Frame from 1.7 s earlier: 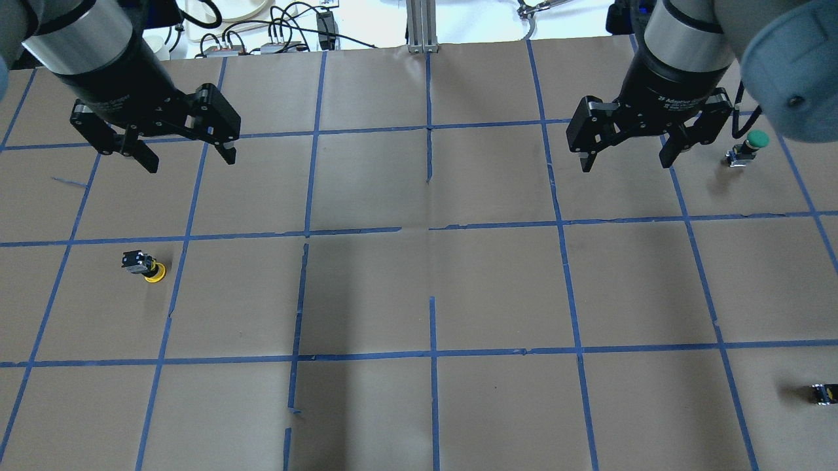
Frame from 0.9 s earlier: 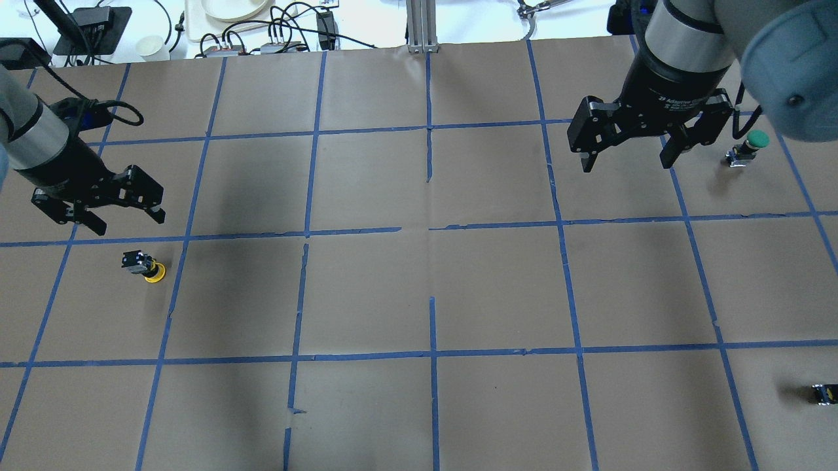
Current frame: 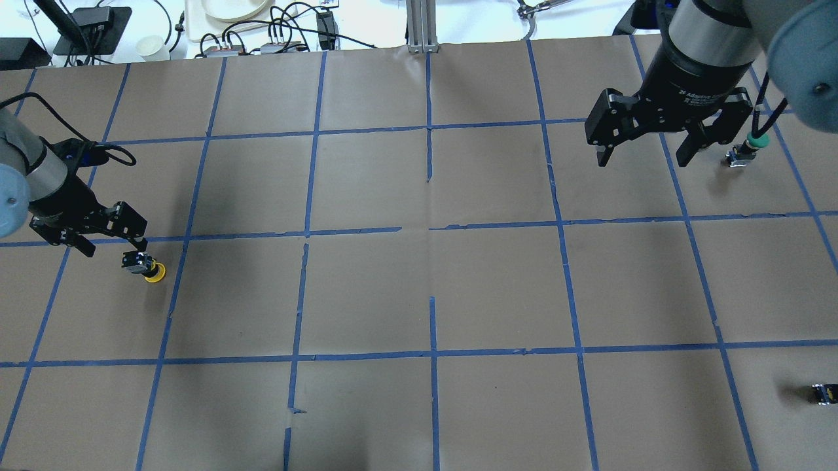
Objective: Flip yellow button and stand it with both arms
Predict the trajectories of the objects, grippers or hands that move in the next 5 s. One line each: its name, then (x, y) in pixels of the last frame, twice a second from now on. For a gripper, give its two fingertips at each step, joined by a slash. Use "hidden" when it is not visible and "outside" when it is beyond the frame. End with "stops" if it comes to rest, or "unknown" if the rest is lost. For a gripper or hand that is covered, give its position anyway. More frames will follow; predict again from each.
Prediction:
yellow push button: (144, 267) (144, 267) (144, 267) (156, 259) (210, 227) (296, 177) (363, 138) (411, 125) (439, 128) (439, 123) (440, 118)
robot's left gripper: (100, 253)/(148, 249) (109, 256)/(153, 255) (121, 260)/(148, 259) (129, 255)/(149, 255) (192, 224)/(209, 222) (277, 179)/(290, 172) (349, 140)/(359, 128) (403, 132)/(410, 116) (422, 139)/(429, 123) (421, 134)/(428, 117) (420, 125)/(427, 107)
robot's right gripper: (604, 161)/(677, 162) (590, 153)/(661, 170) (549, 134)/(606, 177) (527, 126)/(575, 178) (504, 118)/(542, 175) (489, 110)/(518, 170) (490, 98)/(510, 157) (470, 89)/(488, 150) (462, 90)/(480, 152) (460, 97)/(479, 158) (458, 99)/(478, 162)

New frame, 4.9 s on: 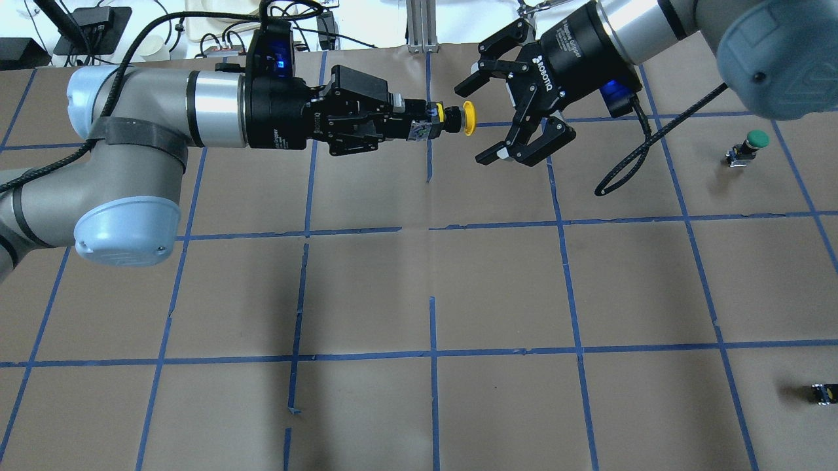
yellow push button: (440, 119) (440, 116) (441, 116) (444, 117) (446, 119) (446, 119) (466, 117) (532, 122) (639, 154) (707, 172) (759, 183)
robot's left gripper: (420, 128)/(427, 110) (420, 124)/(427, 105) (420, 124)/(428, 105) (423, 127)/(431, 108) (425, 132)/(433, 113) (419, 139)/(431, 107) (401, 138)/(422, 95) (358, 121)/(395, 77) (259, 161)/(318, 135) (199, 176)/(269, 165) (181, 184)/(253, 178)
robot's right gripper: (459, 100)/(478, 162) (453, 95)/(471, 156) (451, 98)/(467, 154) (450, 106)/(462, 148) (452, 113)/(460, 142) (453, 113)/(460, 141) (472, 109)/(481, 137) (565, 119)/(583, 143) (657, 145)/(680, 151) (752, 163)/(771, 154) (794, 189)/(806, 172)

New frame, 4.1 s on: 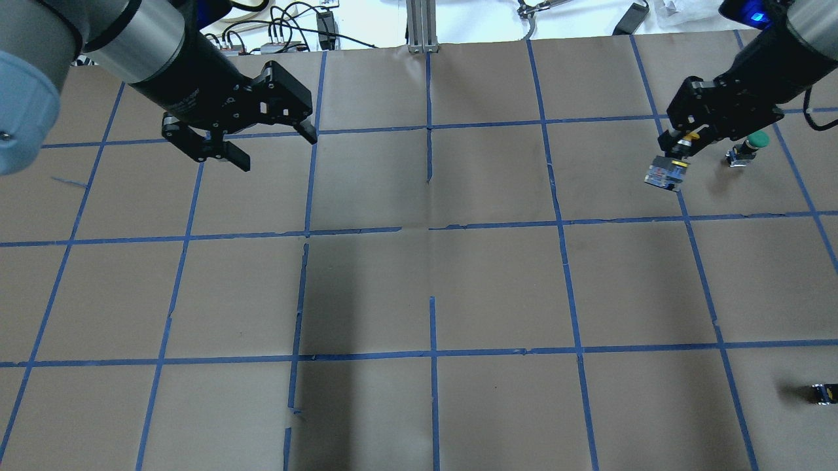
yellow push button: (670, 165) (722, 175) (774, 186) (815, 198) (793, 219) (785, 234) (783, 246) (781, 251) (780, 252) (776, 254) (771, 256)
robot's left gripper: (233, 169)/(296, 150) (192, 178)/(263, 169) (178, 185)/(251, 180) stops
robot's right gripper: (685, 151)/(707, 152) (771, 172)/(788, 160) (800, 193)/(810, 175) (815, 202)/(821, 181) (793, 223)/(794, 202) (789, 240)/(789, 218) (785, 252)/(784, 232) (784, 256)/(784, 235) (785, 256)/(784, 236) (784, 258)/(783, 236) (792, 266)/(791, 224)

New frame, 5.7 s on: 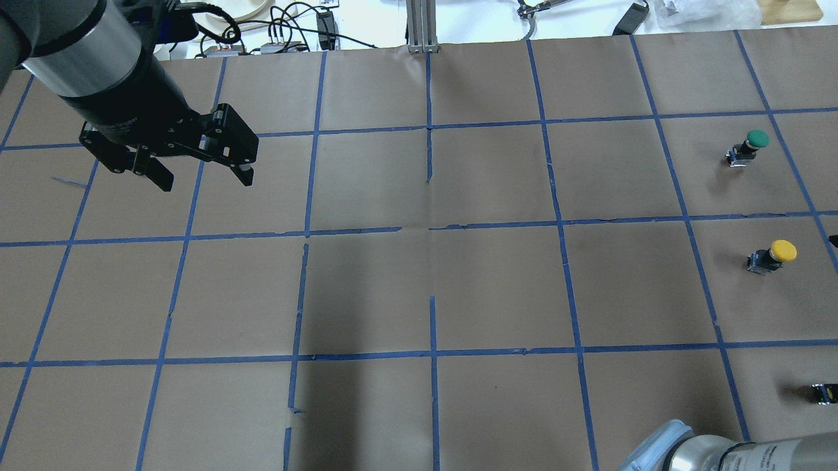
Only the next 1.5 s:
robot's right gripper: (834, 240)/outside (783, 198)/(813, 168) (682, 157)/(735, 141) (598, 164)/(667, 168)

